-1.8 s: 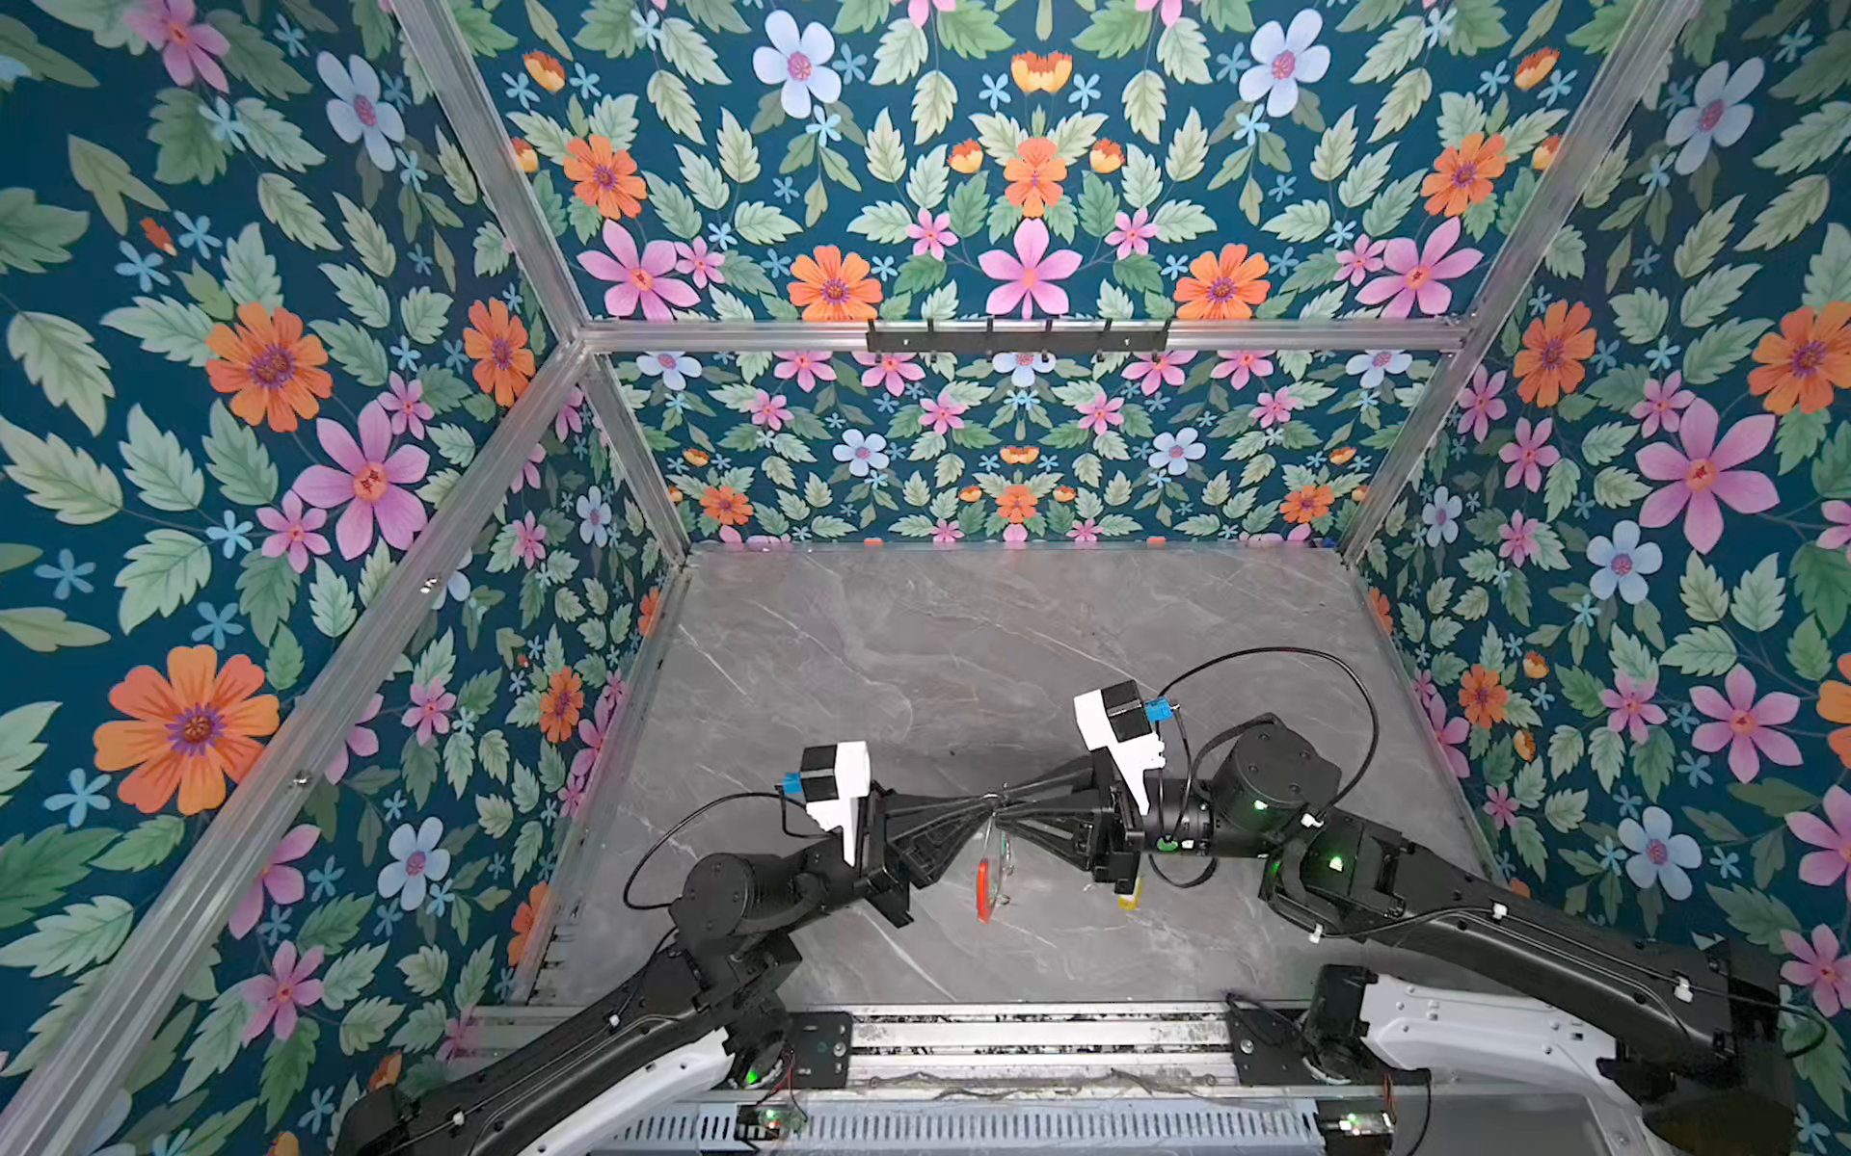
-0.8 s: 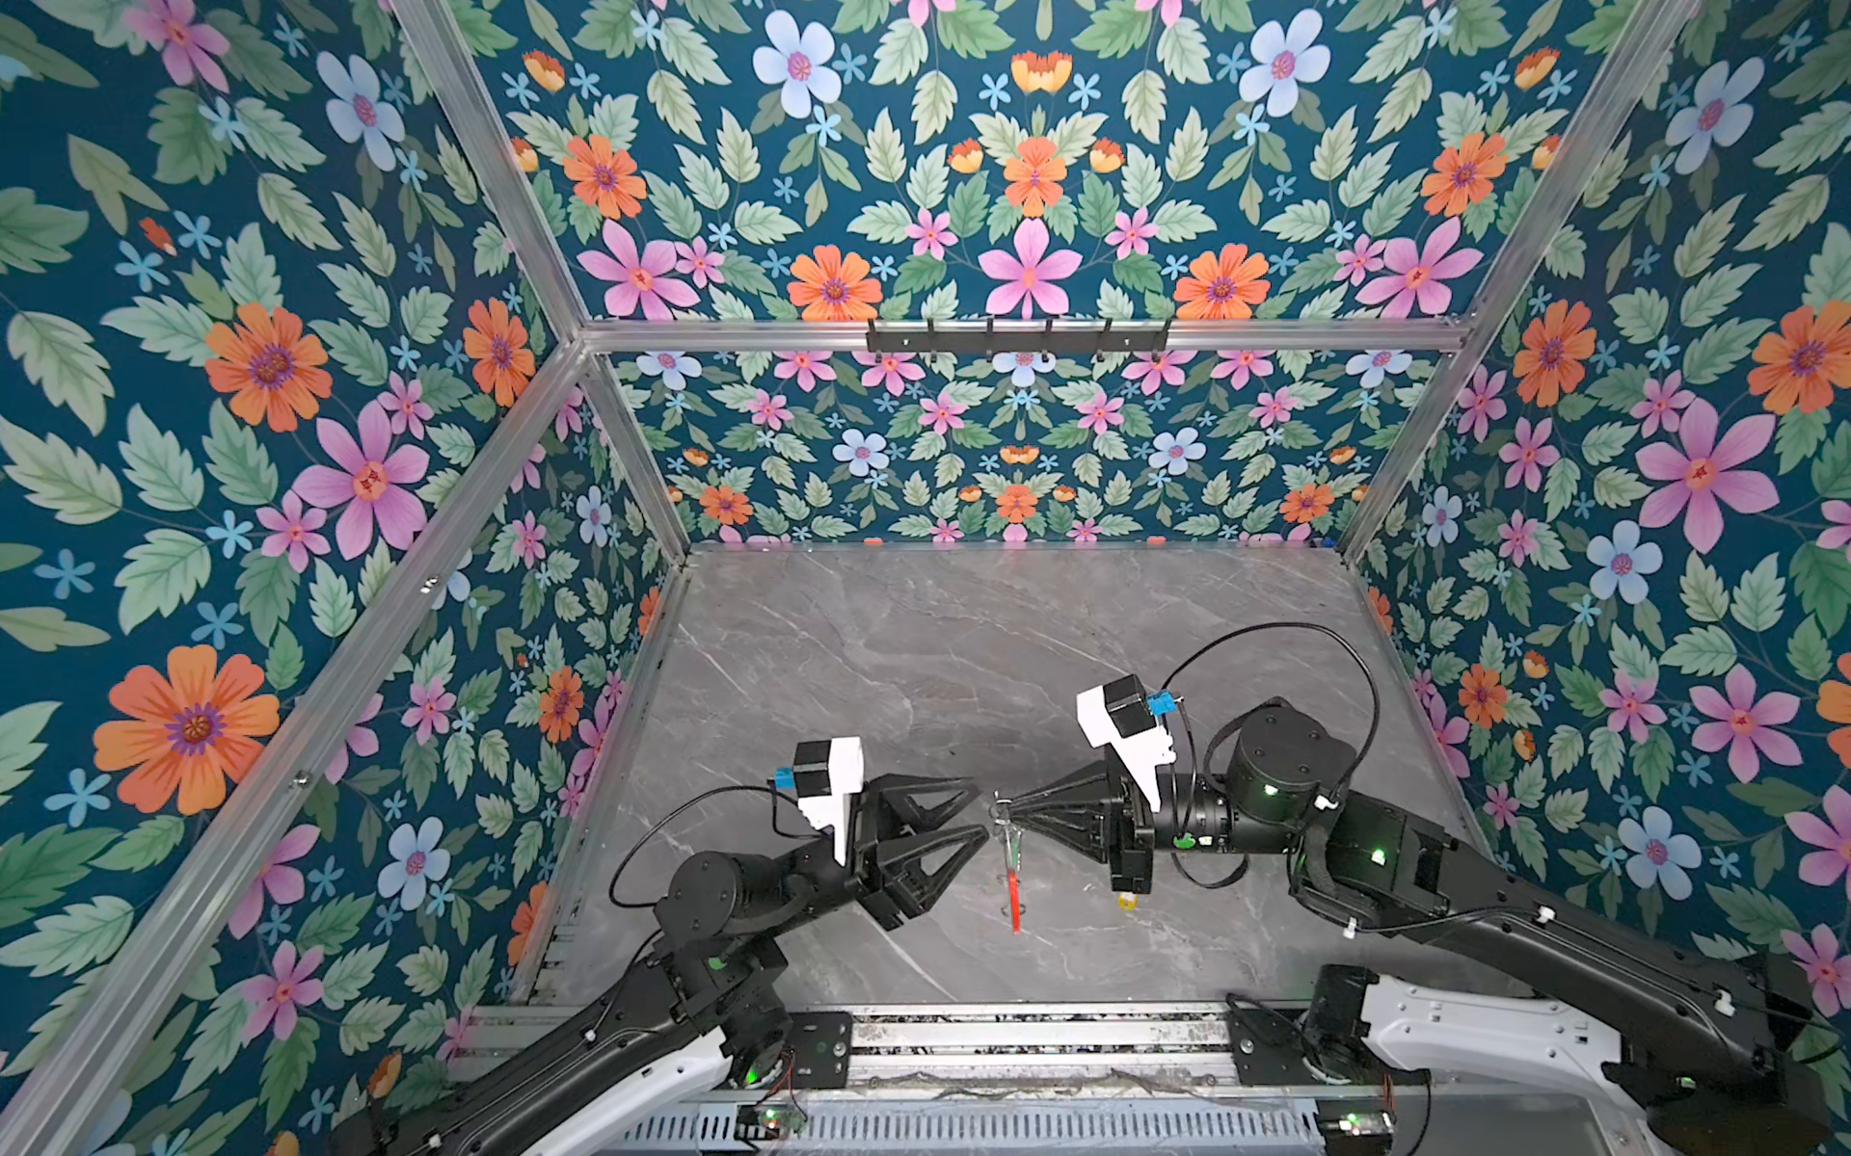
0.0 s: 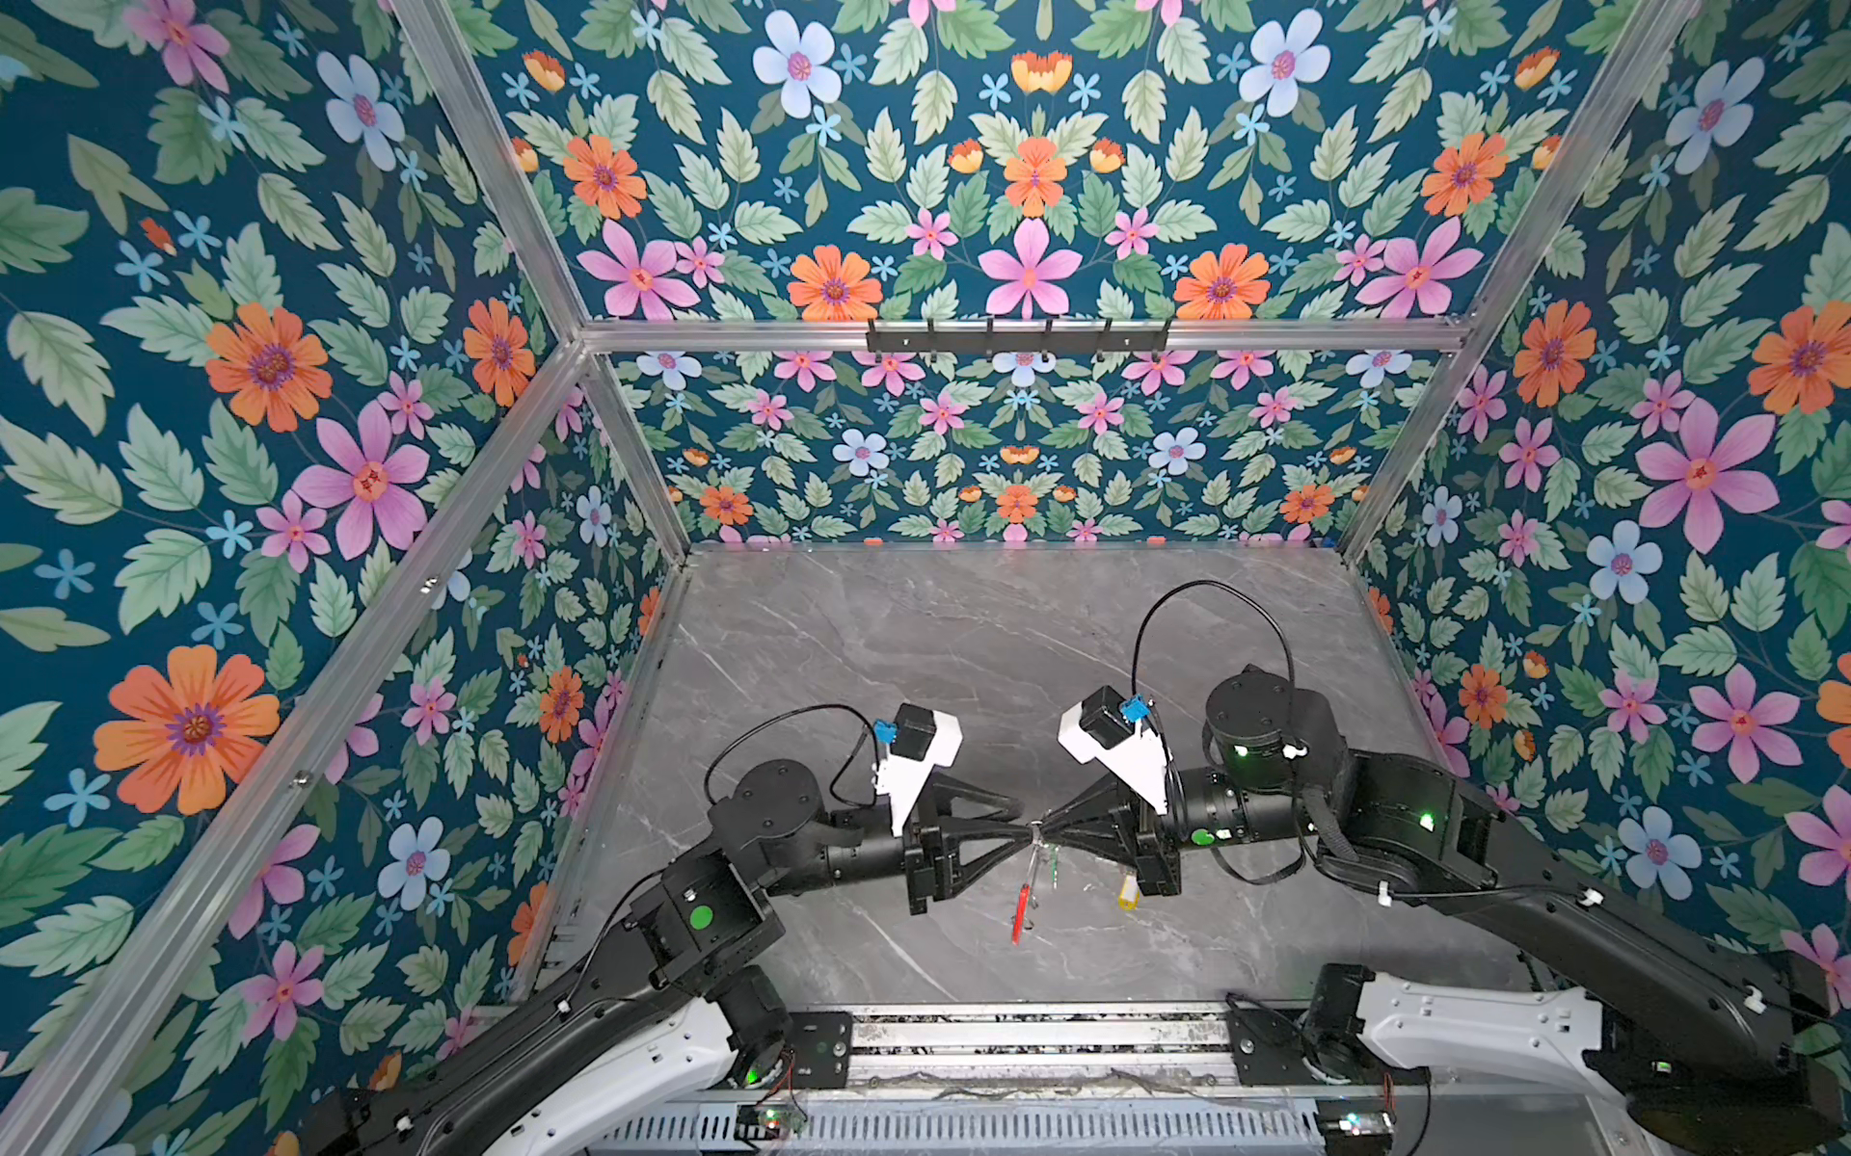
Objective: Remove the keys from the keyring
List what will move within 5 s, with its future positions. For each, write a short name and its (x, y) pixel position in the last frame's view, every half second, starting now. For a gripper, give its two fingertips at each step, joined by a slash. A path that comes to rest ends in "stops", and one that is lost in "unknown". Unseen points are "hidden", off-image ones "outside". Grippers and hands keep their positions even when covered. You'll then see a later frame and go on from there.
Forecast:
large metal keyring with red grip: (1027, 881) (1038, 887) (1032, 881) (1019, 870) (1004, 862) (998, 859) (988, 854) (1012, 866) (1037, 879) stops
key with green tag: (1047, 861) (1047, 864) (1037, 858) (1026, 843) (1016, 838) (1012, 833) (1007, 830) (1027, 843) (1035, 861) (1043, 867) (1032, 853)
robot's left gripper: (1024, 810)/(1032, 837) (1038, 831)/(1040, 842) (1037, 835)/(1037, 835) (1013, 813)/(1014, 814) (1007, 806)/(1007, 807) (1000, 799)/(1000, 800) (1003, 794)/(1003, 795) (989, 780)/(996, 817) (1008, 808)/(1018, 842) (1029, 823)/(1034, 841) (1034, 831)/(1034, 832)
robot's right gripper: (1044, 832)/(1044, 830) (1045, 835)/(1045, 833) (1040, 831)/(1043, 817) (1038, 835)/(1045, 791) (1016, 820)/(1020, 780) (1010, 811)/(1011, 795) (1007, 801)/(1007, 800) (1024, 816)/(1024, 814) (1041, 838)/(1041, 837) stops

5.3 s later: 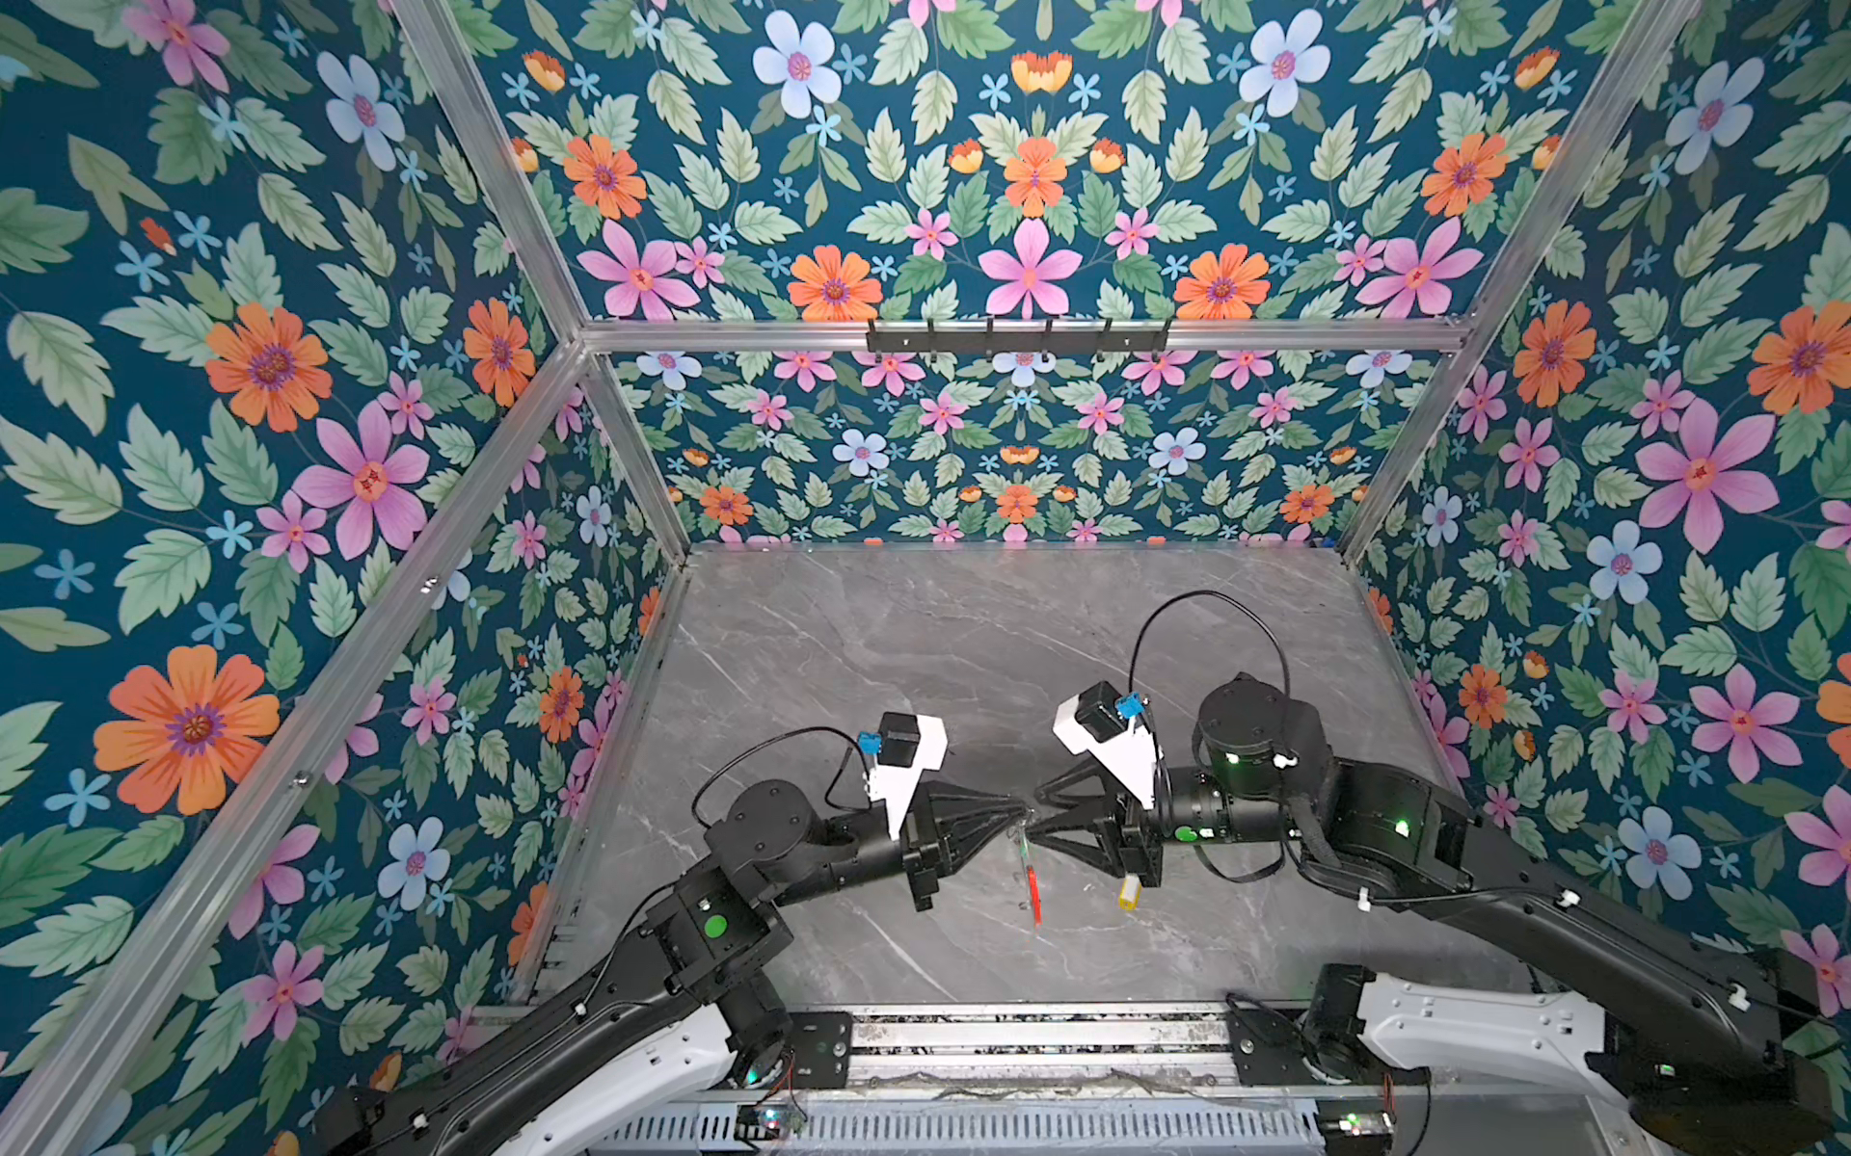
large metal keyring with red grip: (1027, 864) (1007, 838) (974, 835) (1004, 825) (951, 828) (977, 823) (1003, 818) (1019, 814) (1021, 810) (1001, 811) (1021, 821)
key with green tag: (1024, 844) (1021, 817) (1013, 813) (1016, 805) (1010, 810) (1016, 801) (1021, 792) (1022, 786) (1019, 786) (1016, 788) (1033, 798)
robot's left gripper: (1023, 806)/(1024, 807) (1016, 784)/(1017, 785) (1027, 780)/(1027, 781) (1022, 770)/(1022, 771) (1018, 766)/(1019, 766) (1017, 760)/(1017, 761) (1020, 762)/(1020, 763) (1015, 750)/(1015, 751) (1016, 745)/(1016, 746) (1016, 746)/(1016, 746) (1013, 745)/(1019, 778)
robot's right gripper: (1029, 831)/(1038, 798) (1024, 808)/(1039, 767) (1010, 803)/(1023, 768) (1013, 790)/(1014, 789) (994, 802)/(995, 799) (1003, 823)/(1014, 786) (1049, 774)/(1057, 743) (1033, 765)/(1033, 747) (1025, 769)/(1025, 756) (1022, 760)/(1022, 759) (1046, 773)/(1046, 772)

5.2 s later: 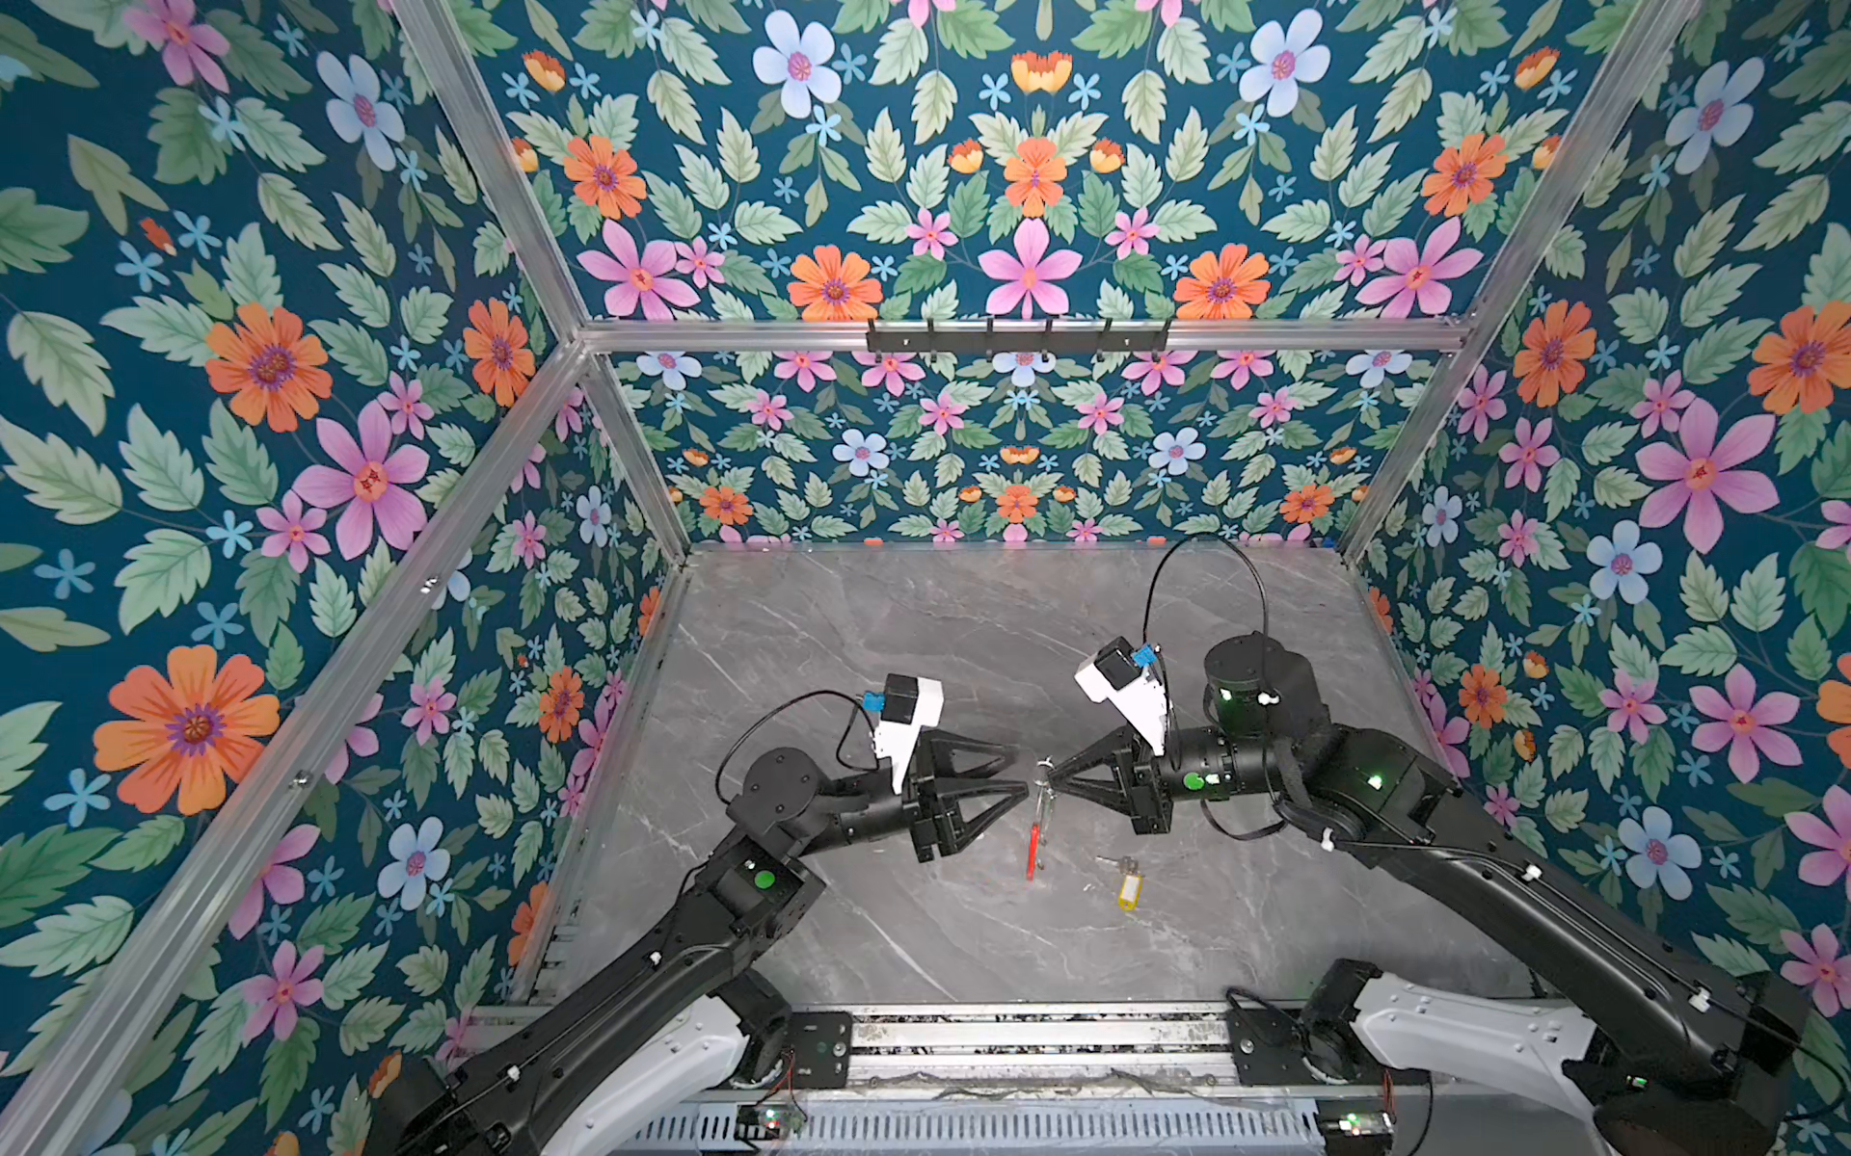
large metal keyring with red grip: (1035, 827) (1035, 864) (1030, 850) (1035, 847) (1012, 809) (995, 815) (994, 807) (997, 809) (981, 819) stops
key with green tag: (1044, 803) (1044, 835) (1038, 829) (1030, 827) (1009, 788) (1004, 777) (1000, 779) (994, 782) (985, 795) (1023, 788) (1025, 824)
robot's left gripper: (1016, 753)/(1025, 787) (1029, 777)/(1034, 795) (1036, 790)/(1037, 796) (1029, 788)/(1029, 789) (999, 751)/(999, 752) (996, 740)/(996, 741) (992, 742)/(992, 743) (988, 743)/(988, 744) (991, 744)/(991, 745) (979, 754)/(979, 755) (949, 754)/(950, 755)
robot's right gripper: (1052, 780)/(1052, 779) (1050, 812)/(1051, 811) (1045, 806)/(1045, 805) (1035, 801)/(1041, 788) (1030, 784)/(1044, 752) (1003, 788)/(1018, 755) (997, 777)/(1007, 759) (993, 781)/(993, 779) (978, 807)/(979, 805) (1022, 798)/(1022, 796) (1030, 819)/(1031, 818)

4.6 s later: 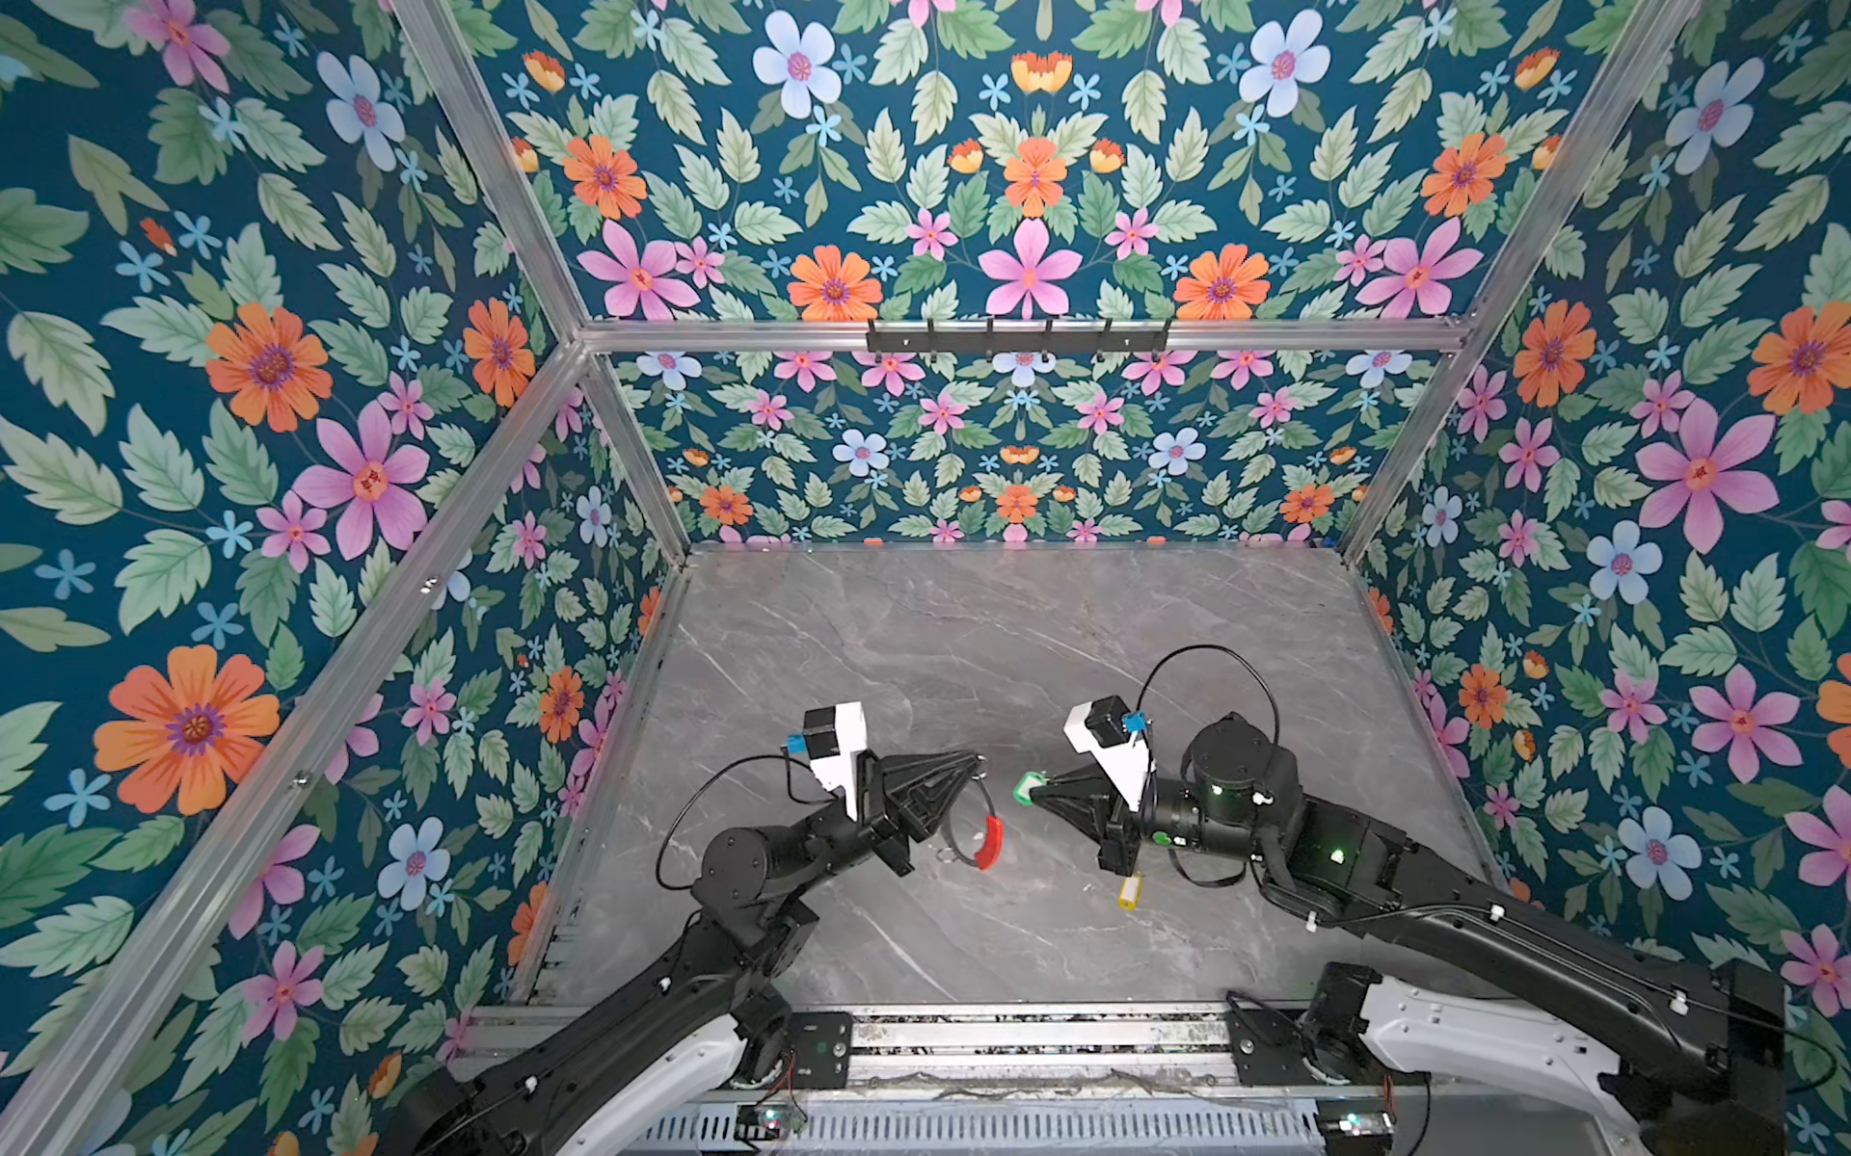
large metal keyring with red grip: (969, 818) (975, 806) (962, 812) (966, 803) (966, 794) (961, 792) (935, 836) (925, 864) stops
key with green tag: (1030, 786) (1024, 829) (1018, 864) stops
robot's left gripper: (974, 754)/(974, 755) (946, 754)/(947, 754) (942, 754)/(943, 755) (942, 750)/(942, 751) (945, 742)/(946, 742) (929, 731)/(945, 748) (883, 696)/(930, 741) (885, 701)/(934, 743) (878, 687)/(942, 701) (790, 665)/(861, 644) (700, 708)/(771, 684)
robot's right gripper: (1032, 794)/(1033, 792) (1028, 833)/(1029, 833) (1015, 865)/(1035, 857) (1028, 804)/(1053, 779) (956, 806)/(981, 764) (961, 798)/(962, 796) (929, 821)/(931, 820) (934, 853)/(963, 838) (1002, 783)/(1050, 758) (1142, 715)/(1216, 710) (1194, 697)/(1270, 708)

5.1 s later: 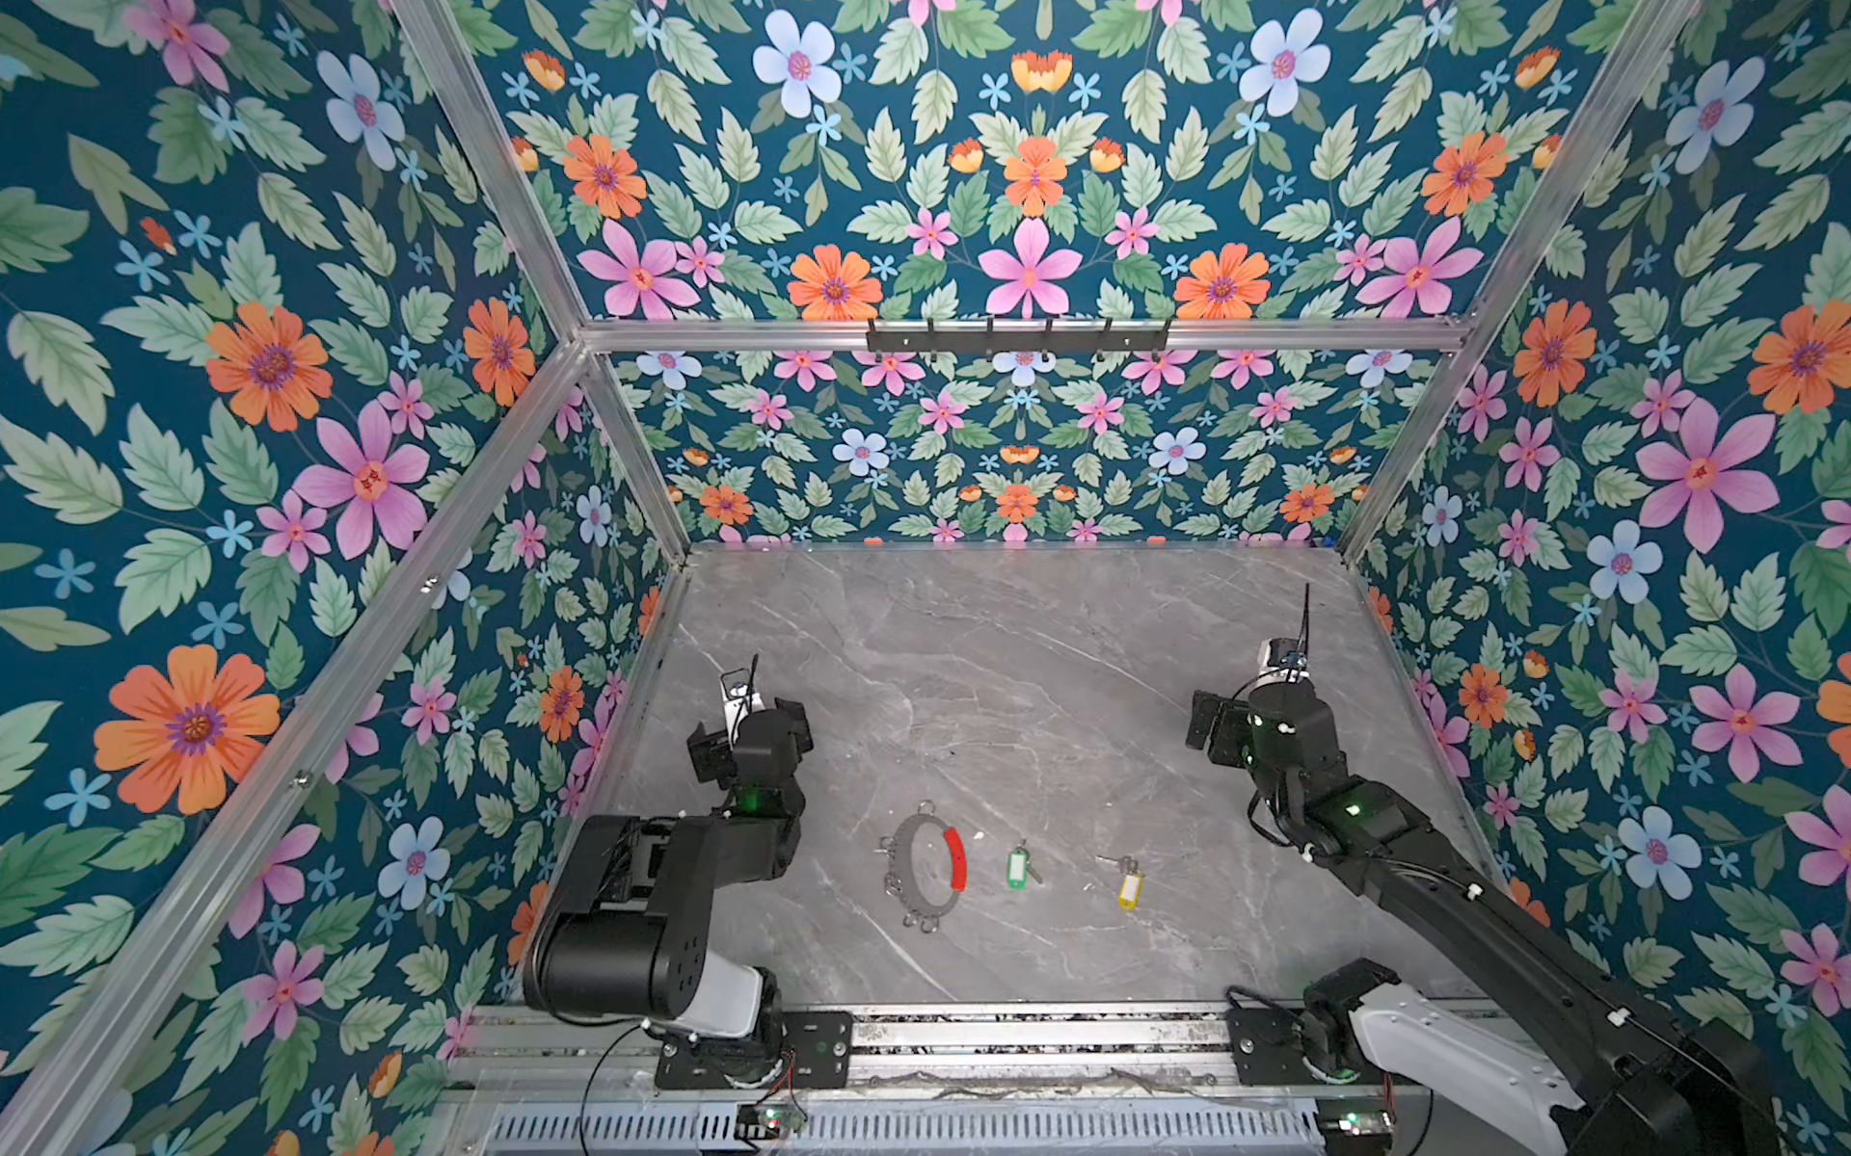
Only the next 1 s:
robot's right gripper: (1198, 698)/(1275, 710) (1226, 699)/(1302, 712) (1245, 721)/(1316, 733)

